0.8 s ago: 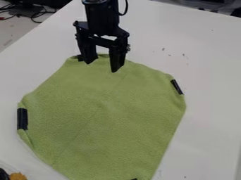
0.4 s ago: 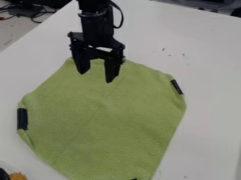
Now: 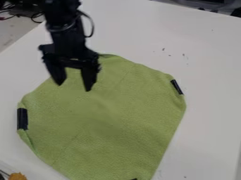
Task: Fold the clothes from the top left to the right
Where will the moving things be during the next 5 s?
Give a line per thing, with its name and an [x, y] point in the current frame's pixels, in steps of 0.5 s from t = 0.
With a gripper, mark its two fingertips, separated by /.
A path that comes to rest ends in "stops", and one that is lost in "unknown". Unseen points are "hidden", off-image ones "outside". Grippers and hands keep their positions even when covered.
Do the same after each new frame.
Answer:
green cloth: [103, 119] [103, 119] [103, 119] [103, 119] [103, 119] [103, 119] [108, 115] [121, 113] [124, 113] [126, 111] [127, 110]
black robot gripper: [60, 85]/[88, 91] [29, 105]/[57, 109] [10, 120]/[37, 121] [9, 124]/[32, 125] [17, 123]/[27, 123] [18, 117]/[24, 116] [33, 89]/[39, 88] [81, 81]/[87, 81] [104, 86]/[109, 85] [116, 81]/[124, 81] [123, 68]/[139, 71]

